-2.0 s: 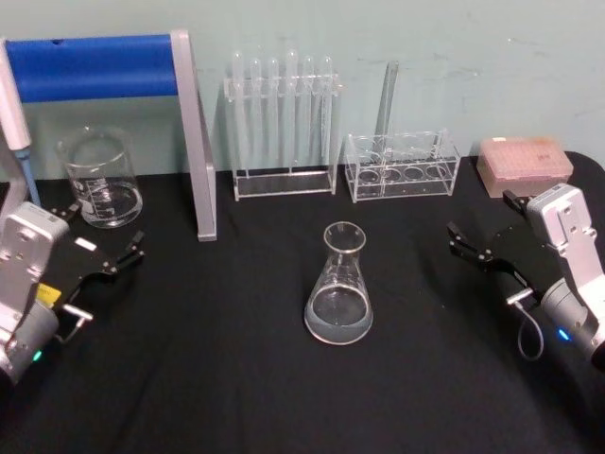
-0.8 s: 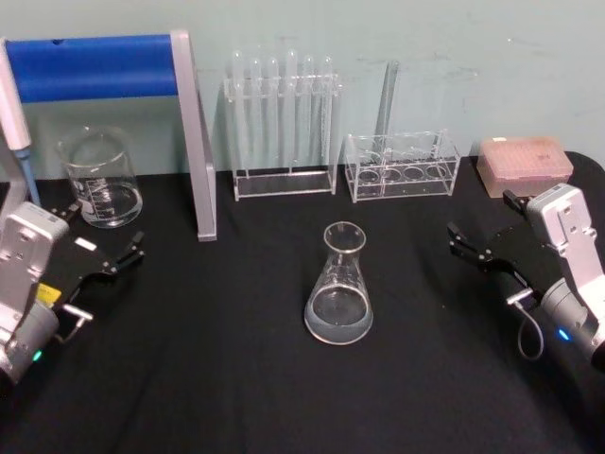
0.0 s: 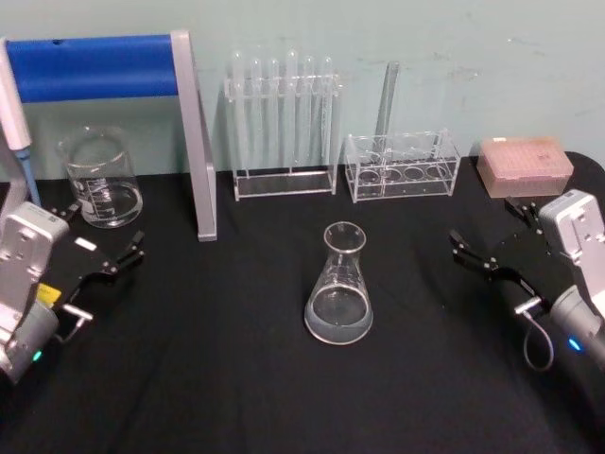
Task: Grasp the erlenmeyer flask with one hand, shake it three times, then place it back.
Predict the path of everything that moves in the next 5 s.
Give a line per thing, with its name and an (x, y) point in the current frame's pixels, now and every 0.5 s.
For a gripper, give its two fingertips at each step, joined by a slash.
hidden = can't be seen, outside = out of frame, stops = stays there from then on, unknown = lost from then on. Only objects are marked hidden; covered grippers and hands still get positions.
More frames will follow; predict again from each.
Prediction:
robot's right gripper: (457, 233)/(509, 201) (446, 268)/(496, 233) (403, 288)/(447, 248) (371, 288)/(411, 247) (346, 282)/(385, 241) (328, 272)/(367, 233) (319, 265)/(359, 227) (318, 265)/(358, 226) (324, 258)/(352, 231) (329, 253)/(348, 236) (330, 244)/(349, 226)

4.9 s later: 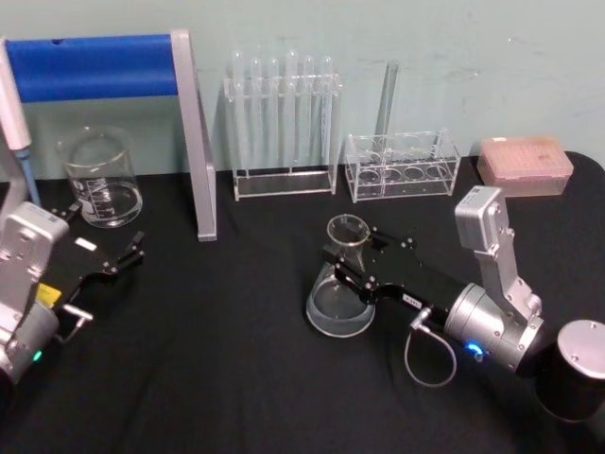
glass erlenmeyer flask: (342, 281) (345, 260) (347, 253) (329, 255) (309, 265) (290, 277) (289, 274) (346, 232) (381, 215) (382, 216) (333, 242)
robot's right gripper: (330, 247)/(348, 229) (332, 224)/(352, 206) (336, 216)/(355, 199) (321, 217)/(341, 199) (271, 245)/(290, 225) (240, 270)/(258, 246) (269, 240)/(288, 219) (359, 181)/(381, 167) (398, 166)/(421, 154) (380, 174)/(402, 161) (318, 202)/(339, 186)

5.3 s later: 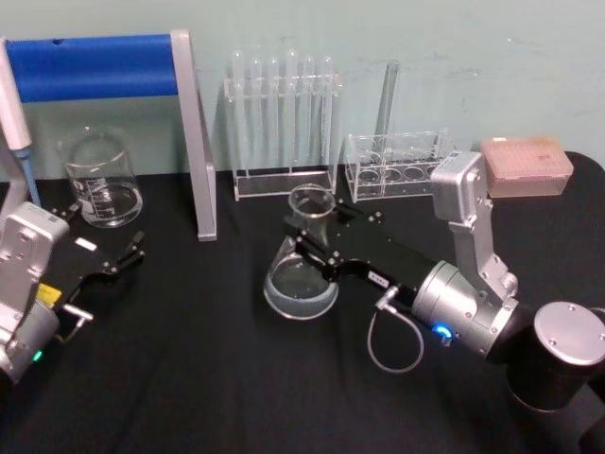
glass erlenmeyer flask: (303, 257) (292, 269) (300, 265) (358, 227) (399, 209) (380, 219) (347, 235) (311, 256) (309, 259) (306, 262) (353, 231)
robot's right gripper: (289, 221)/(309, 203) (260, 251)/(279, 230) (284, 230)/(304, 211) (347, 188)/(369, 173) (396, 170)/(419, 158) (405, 167)/(428, 156) (351, 190)/(373, 176) (296, 220)/(316, 202) (271, 243)/(290, 222) (291, 225)/(311, 206) (344, 193)/(366, 178)

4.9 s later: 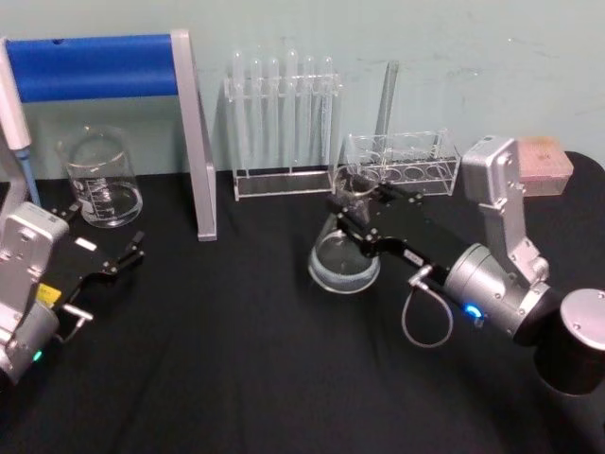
glass erlenmeyer flask: (347, 234) (389, 219) (409, 214) (393, 224) (358, 238) (344, 244) (341, 251) (338, 261) (335, 270) (333, 277) (332, 284)
robot's right gripper: (338, 196)/(360, 180) (385, 179)/(408, 165) (408, 174)/(431, 162) (384, 186)/(406, 173) (343, 202)/(365, 187) (331, 208)/(352, 192) (330, 212)/(351, 196) (325, 224)/(346, 208) (322, 233)/(342, 218) (320, 241)/(340, 226) (318, 248)/(338, 233)

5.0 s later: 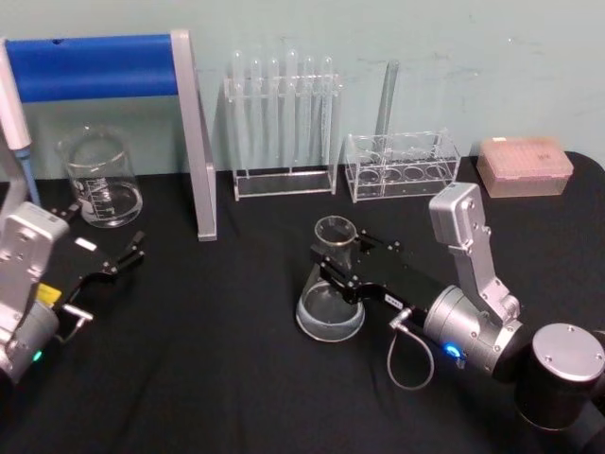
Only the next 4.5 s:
robot's right gripper: (318, 248)/(338, 233) (317, 250)/(337, 235) (316, 251)/(337, 234) (307, 258)/(347, 226) (306, 260)/(349, 225) (321, 273)/(364, 236) (355, 292)/(397, 251) (415, 232)/(466, 204) (412, 214)/(466, 186) (406, 215)/(459, 184)

